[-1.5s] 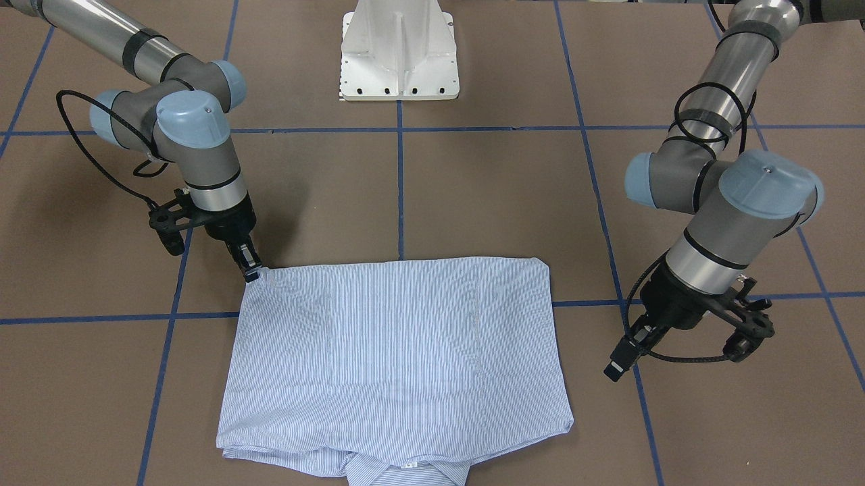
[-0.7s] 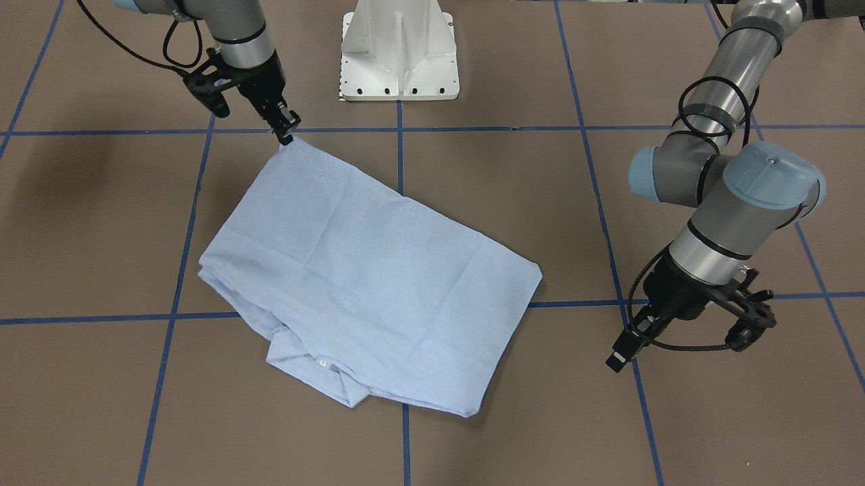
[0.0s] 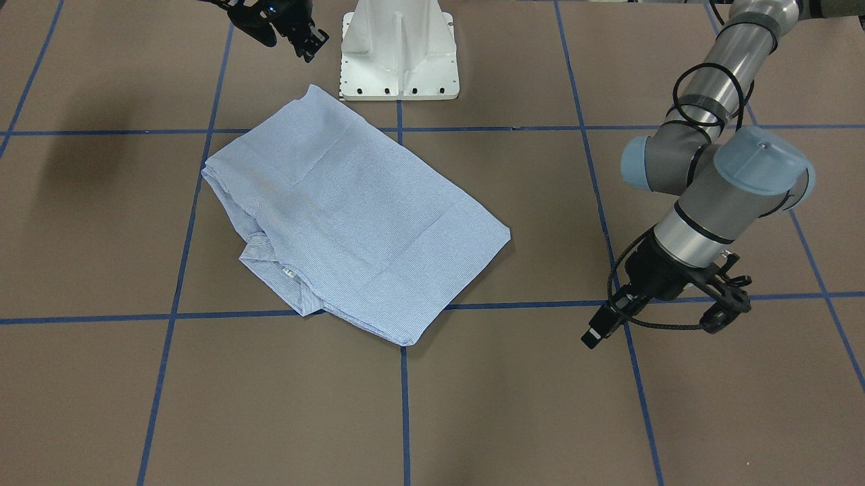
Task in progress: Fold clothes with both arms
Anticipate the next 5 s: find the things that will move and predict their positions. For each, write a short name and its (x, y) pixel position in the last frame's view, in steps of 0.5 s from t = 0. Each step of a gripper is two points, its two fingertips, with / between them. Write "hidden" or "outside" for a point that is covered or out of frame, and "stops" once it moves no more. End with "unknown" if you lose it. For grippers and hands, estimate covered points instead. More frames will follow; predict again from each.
light blue striped shirt: (350, 220) (350, 220) (350, 220) (352, 221) (358, 223) (364, 226) (372, 234) (386, 258) (400, 282) stops
robot's left gripper: (600, 336)/(587, 345) (553, 250)/(535, 256) (510, 219)/(490, 225) (504, 219)/(487, 224) (501, 224)/(488, 228) (497, 231)/(491, 233) (511, 277)/(511, 277) (503, 364)/(502, 364) (520, 389)/(505, 394) (572, 345)/(551, 350) (577, 339)/(556, 344)
robot's right gripper: (310, 62)/(302, 57) (311, 85)/(283, 66) (284, 144)/(251, 120) (273, 162)/(240, 137) (271, 164)/(238, 138) (270, 165)/(238, 139) (269, 165)/(237, 139) (275, 169)/(243, 143) (307, 165)/(273, 141) (337, 163)/(312, 140) (342, 167)/(323, 144)

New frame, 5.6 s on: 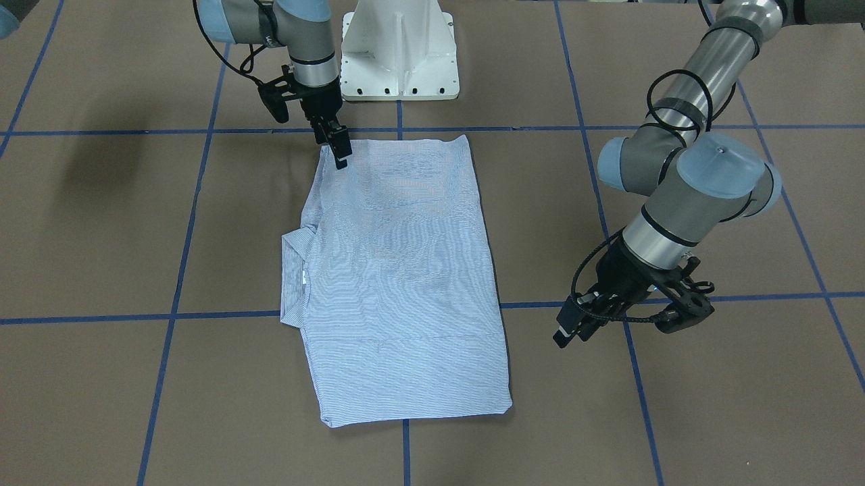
light blue striped shirt: (400, 282) (400, 282) (400, 281) (399, 278) (398, 275) (397, 274) (397, 274) (397, 274) (397, 274) (400, 263) (402, 252)
robot's left gripper: (579, 338)/(558, 344) (579, 338)/(558, 344) (579, 334)/(558, 339) (547, 275)/(529, 280) (498, 185)/(482, 188) (478, 158)/(464, 161) (470, 149)/(458, 151) (466, 143)/(455, 146) (459, 142)/(459, 142) (459, 131)/(459, 131) (466, 95)/(466, 95)
robot's right gripper: (342, 168)/(323, 146) (339, 165)/(329, 153) (336, 156)/(335, 156) (334, 151)/(334, 151) (331, 146)/(330, 146) (331, 145)/(331, 145) (332, 145)/(331, 145) (331, 145)/(331, 145) (331, 145)/(331, 145) (333, 138)/(332, 138) (323, 118)/(323, 117)

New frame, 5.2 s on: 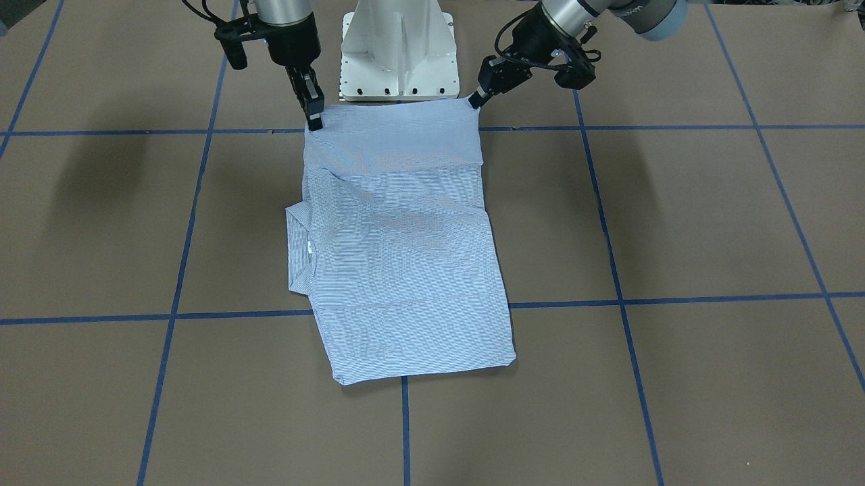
light blue striped shirt: (403, 247) (403, 263) (404, 279) (406, 290) (411, 298) (412, 303) (412, 307) stops
robot's left gripper: (471, 109)/(471, 109) (479, 148)/(479, 148) (492, 182)/(492, 182) (503, 232)/(503, 232) (509, 276)/(508, 277) (514, 310)/(513, 310) (531, 349)/(525, 352) (551, 358)/(533, 368) (551, 324)/(535, 330) (496, 314)/(496, 314) (460, 330)/(460, 330)
robot's right gripper: (316, 131)/(316, 131) (304, 180)/(304, 179) (315, 219)/(315, 218) (324, 272)/(324, 271) (340, 322)/(340, 321) (345, 348)/(345, 347) (360, 377)/(354, 369) (368, 402)/(340, 363) (352, 387)/(322, 345) (311, 374)/(284, 334) (274, 368)/(249, 329)

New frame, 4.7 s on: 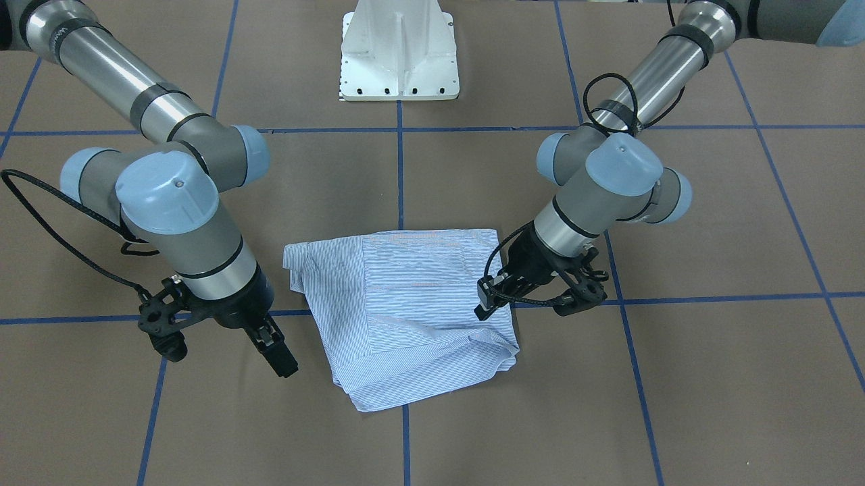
robot's left gripper: (478, 318)/(478, 318) (451, 338)/(450, 338) (468, 366)/(468, 367) (480, 391)/(480, 391) (469, 346)/(469, 346) (464, 314)/(464, 314) (475, 336)/(475, 336) (492, 372)/(491, 372) (533, 404)/(532, 404) (601, 393)/(601, 393) (692, 319)/(692, 319)
robot's right gripper: (291, 372)/(265, 332) (272, 368)/(247, 328) (269, 368)/(244, 328) (269, 368)/(245, 329) (269, 369)/(244, 329) (266, 370)/(242, 330) (264, 371)/(239, 330) (260, 369)/(236, 328) (256, 371)/(233, 329) (202, 378)/(178, 336) (81, 371)/(49, 337)

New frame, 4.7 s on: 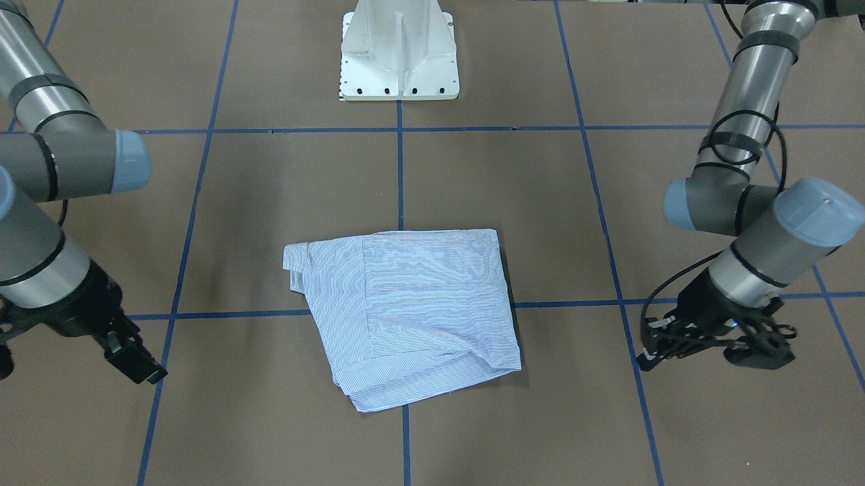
robot's left gripper: (638, 368)/(638, 368) (719, 293)/(719, 293) (813, 242)/(813, 242) outside outside outside outside outside outside outside outside
robot's right gripper: (162, 377)/(136, 337) (36, 361)/outside outside outside outside outside outside outside outside outside outside

